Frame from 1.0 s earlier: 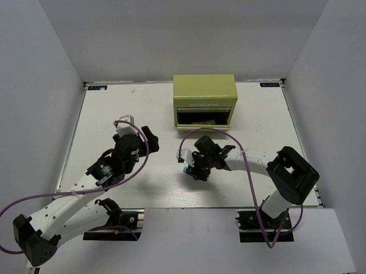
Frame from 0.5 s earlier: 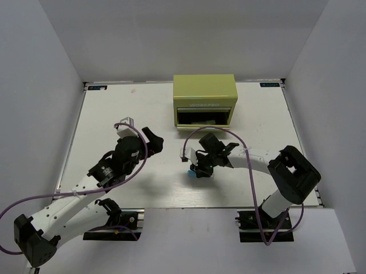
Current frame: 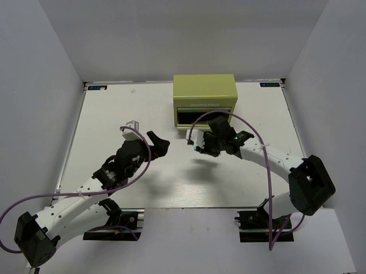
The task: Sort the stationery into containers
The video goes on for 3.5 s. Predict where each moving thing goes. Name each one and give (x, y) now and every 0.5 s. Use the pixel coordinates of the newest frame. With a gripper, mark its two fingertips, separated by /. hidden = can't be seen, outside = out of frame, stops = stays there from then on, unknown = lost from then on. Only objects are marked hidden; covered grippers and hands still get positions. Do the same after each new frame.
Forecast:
robot's left gripper: (153, 146)/(168, 141) (155, 145)/(170, 142) (154, 146)/(170, 143) (156, 145)/(172, 144) (157, 144)/(173, 143) (157, 144)/(173, 142) (159, 144)/(174, 144) (168, 142)/(184, 144)
robot's right gripper: (203, 152)/(204, 147) (199, 117)/(200, 113) (201, 119)/(202, 110) (197, 136)/(197, 136) (201, 129)/(201, 129) (204, 119)/(204, 119) (201, 118)/(208, 103) (218, 121)/(232, 108)

